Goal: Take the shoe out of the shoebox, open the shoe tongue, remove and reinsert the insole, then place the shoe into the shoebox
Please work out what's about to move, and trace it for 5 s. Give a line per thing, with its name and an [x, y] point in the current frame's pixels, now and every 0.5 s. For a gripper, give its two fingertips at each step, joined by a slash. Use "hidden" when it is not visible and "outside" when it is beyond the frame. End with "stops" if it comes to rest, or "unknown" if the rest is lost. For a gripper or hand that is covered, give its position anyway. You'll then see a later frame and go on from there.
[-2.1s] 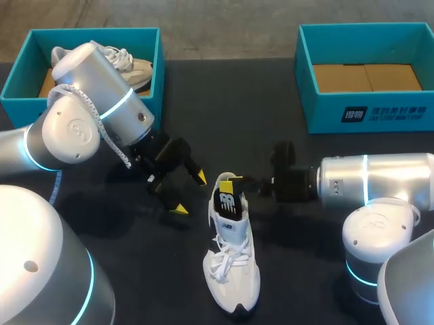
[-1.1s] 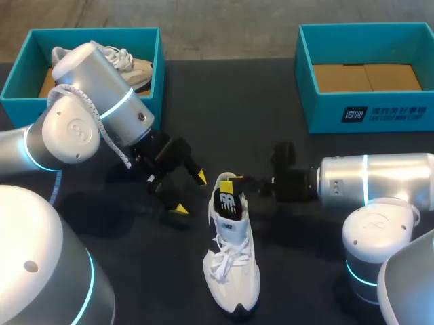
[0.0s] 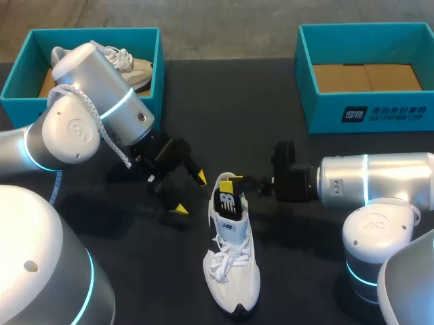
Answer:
robot's right gripper: [220, 187]/[227, 183] [220, 187]/[227, 183] [220, 187]/[227, 183] [220, 187]/[227, 183] [224, 184]/[230, 182] [221, 183]/[226, 181] [223, 180]/[229, 177] [222, 180]/[229, 176] [225, 180]/[233, 176] [232, 182]/[240, 178] [231, 184]/[241, 179]

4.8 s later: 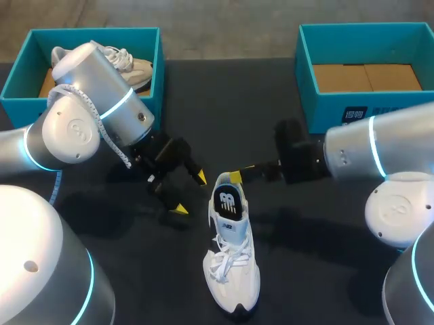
robot's left gripper: [202, 185]/[186, 212] [193, 178]/[176, 205] [192, 178]/[175, 205] [192, 178]/[175, 205] [185, 171]/[167, 197] [184, 171]/[166, 198] [175, 166]/[157, 192] stops

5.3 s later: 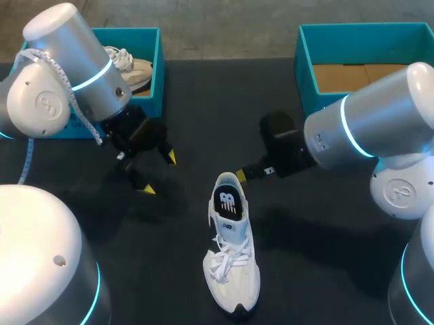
robot's left gripper: [171, 165]/[153, 192] [167, 164]/[151, 191] [167, 164]/[151, 191] [167, 164]/[151, 190] [159, 162]/[145, 188] [146, 159]/[138, 185] [131, 142]/[134, 166] [126, 139]/[133, 162] [116, 132]/[127, 153] [103, 124]/[121, 144] [81, 118]/[103, 134]
robot's right gripper: [239, 177]/[239, 177] [241, 177]/[241, 177] [240, 177]/[240, 177] [240, 177]/[240, 177] [245, 180]/[245, 180] [241, 182]/[260, 175] [245, 171]/[262, 166] [245, 172]/[260, 167] [249, 173]/[261, 170] [254, 175]/[254, 175] [247, 182]/[247, 182]

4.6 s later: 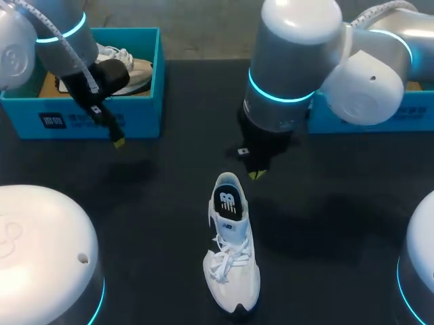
robot's left gripper: [100, 123]/[119, 142] [79, 116]/[101, 132] [78, 116]/[101, 131] [78, 116]/[101, 131] [78, 116]/[101, 131] [78, 116]/[101, 131] [78, 116]/[101, 131] [78, 116]/[101, 131] [82, 117]/[103, 133] stops
robot's right gripper: [253, 176]/[253, 176] [243, 183]/[243, 183] [240, 185]/[240, 185] [240, 185]/[240, 185] [240, 185]/[240, 185] [240, 185]/[240, 185] [240, 185]/[240, 185] [240, 185]/[240, 185] [229, 197]/[229, 197] stops

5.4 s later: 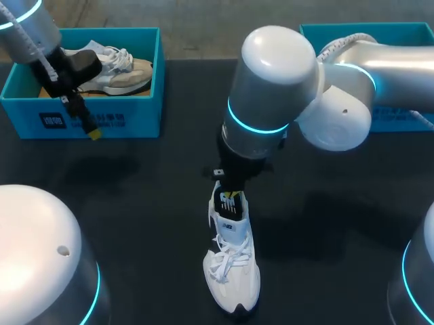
robot's left gripper: [88, 117]/[98, 136] [94, 122]/[95, 143] [101, 122]/[98, 145] [106, 124]/[98, 146] [109, 124]/[99, 147] [114, 128]/[101, 151] stops
robot's right gripper: [228, 195]/[228, 195] [230, 191]/[230, 191] [230, 194]/[230, 194] [229, 198]/[229, 198] [228, 197]/[228, 197] [227, 198]/[227, 198] [227, 203]/[227, 203] [230, 211]/[230, 211] [228, 205]/[228, 205] [227, 193]/[227, 193] [225, 189]/[225, 189]

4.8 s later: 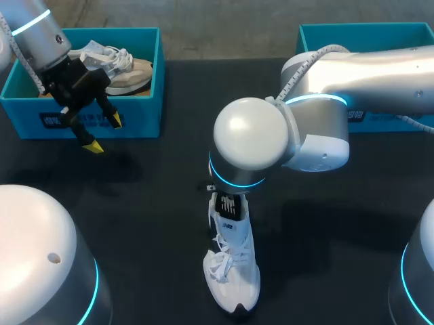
white sneaker: [232, 246] [234, 244] [234, 244] [235, 244] [236, 244] [237, 243] [238, 246] [237, 241] [237, 240] stops

